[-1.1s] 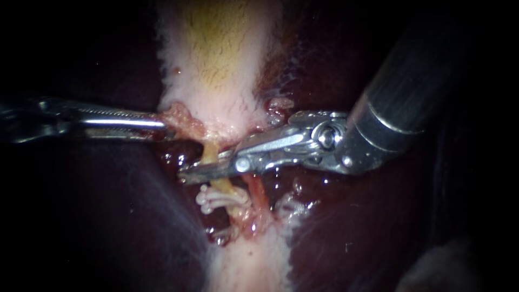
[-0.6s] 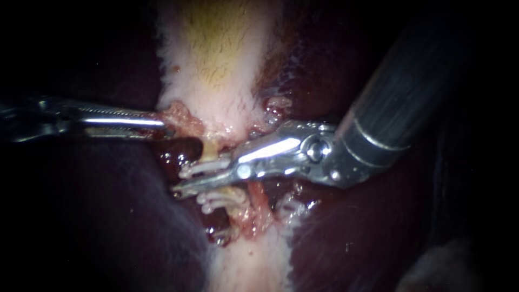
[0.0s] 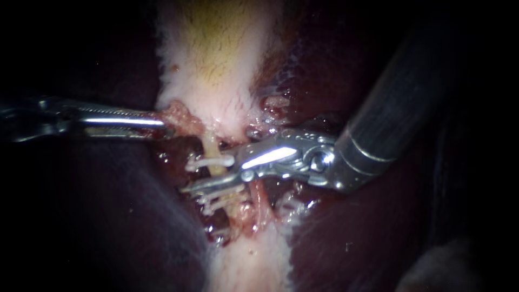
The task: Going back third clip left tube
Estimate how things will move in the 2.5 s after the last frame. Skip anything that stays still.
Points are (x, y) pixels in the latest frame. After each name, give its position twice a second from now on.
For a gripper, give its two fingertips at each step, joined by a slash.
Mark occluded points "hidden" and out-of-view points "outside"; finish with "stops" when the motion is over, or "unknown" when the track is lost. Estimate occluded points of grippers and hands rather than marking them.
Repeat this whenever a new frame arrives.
white surgical clip: (210, 162) (213, 160) (213, 161) (215, 159) (222, 156) (227, 155)
pink and yellow gallbladder with tubes: (219, 84) (219, 84) (219, 83) (221, 82) (226, 79) (231, 78)
left gripper: (174, 121)/(172, 133) (174, 121)/(172, 133) (174, 121)/(172, 133) (176, 118)/(174, 131) (189, 115)/(187, 127) (201, 114)/(199, 126)
right gripper: (199, 152)/(182, 191) (223, 146)/(212, 184) (268, 143)/(266, 188) (311, 140)/(313, 186) stops

